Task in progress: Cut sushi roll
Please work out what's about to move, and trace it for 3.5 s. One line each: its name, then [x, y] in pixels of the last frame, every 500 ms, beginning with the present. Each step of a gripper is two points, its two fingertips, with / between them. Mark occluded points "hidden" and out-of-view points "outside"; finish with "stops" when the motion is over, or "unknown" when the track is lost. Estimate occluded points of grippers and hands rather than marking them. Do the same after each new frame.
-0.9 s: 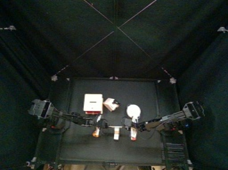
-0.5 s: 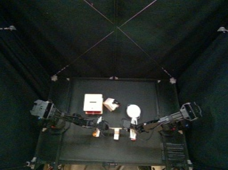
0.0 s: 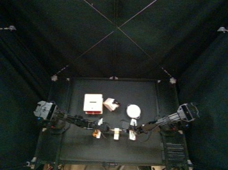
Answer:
thin pale cutting strip: [116, 130] [116, 130] [116, 130] [116, 131] [116, 131] [116, 129] [116, 127] [116, 125]
right gripper: [121, 130]/[121, 131] [121, 130]/[121, 131] [120, 130]/[120, 131] [120, 131]/[120, 132] [119, 131]/[119, 131] [119, 129]/[119, 130] [120, 127]/[120, 128] [120, 125]/[120, 126]

